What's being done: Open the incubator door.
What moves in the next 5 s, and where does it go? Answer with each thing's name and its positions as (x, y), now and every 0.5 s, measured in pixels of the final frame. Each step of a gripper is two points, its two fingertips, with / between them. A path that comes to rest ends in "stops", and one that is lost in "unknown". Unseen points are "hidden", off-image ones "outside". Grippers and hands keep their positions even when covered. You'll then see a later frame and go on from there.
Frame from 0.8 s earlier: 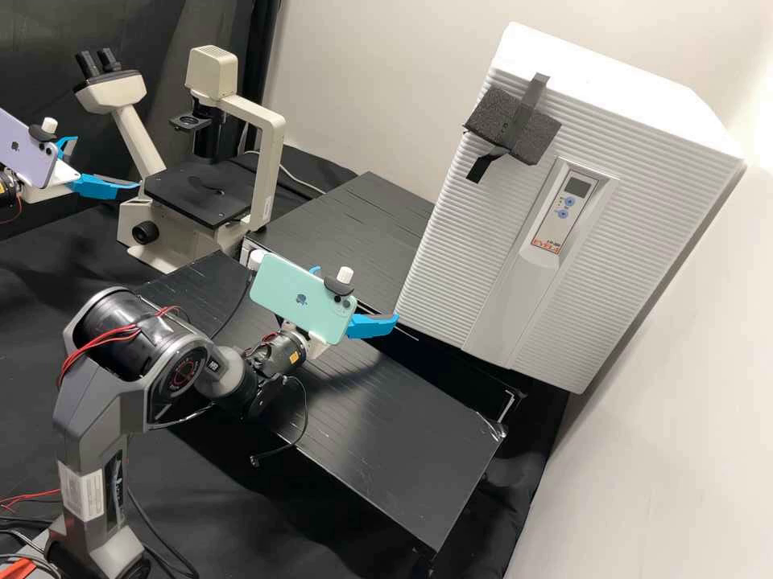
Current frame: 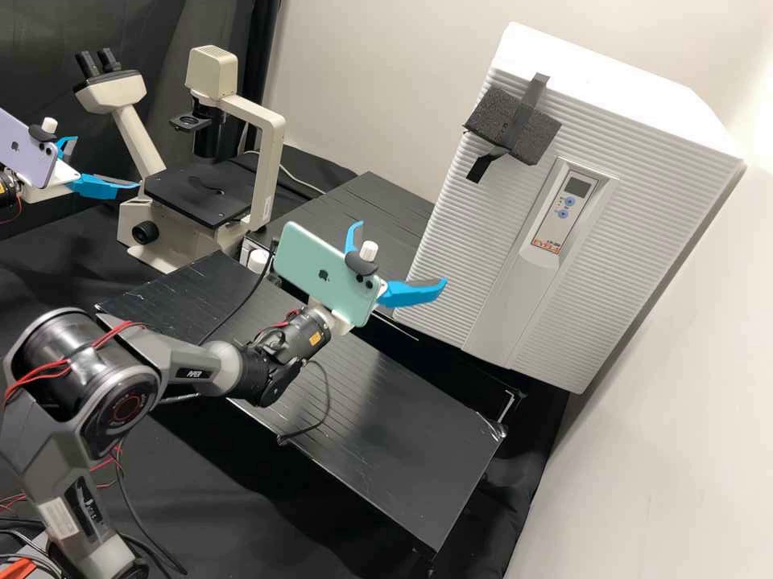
white ribbed incubator door: (556, 232) (556, 232) (556, 232) (556, 232) (556, 232) (556, 232) (556, 232) (556, 233) (557, 235) (559, 244) (564, 253)
robot's right gripper: (439, 288)/(358, 232) (490, 270)/(419, 202) (487, 237)/(413, 175) (495, 258)/(426, 201) (491, 251)/(448, 213) (486, 249)/(443, 213) (480, 247)/(437, 211) (477, 247)/(433, 211) (480, 256)/(435, 219) (494, 301)/(416, 234) (503, 352)/(433, 266)

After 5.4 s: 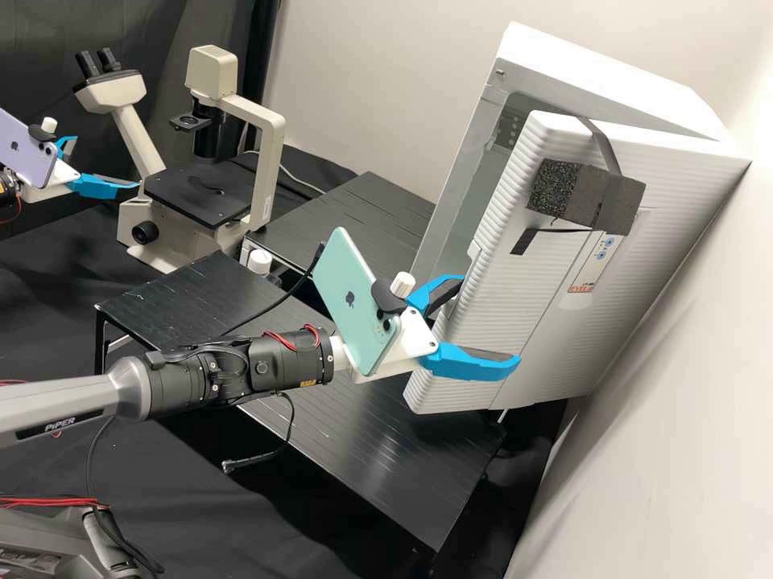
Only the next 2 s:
white ribbed incubator door: (571, 263) (594, 280) (603, 288) (592, 282) (589, 280)
robot's right gripper: (504, 399)/(451, 292) (504, 447)/(473, 324) (491, 445)/(466, 318) (450, 347)/(399, 218) (391, 227)/(273, 155)

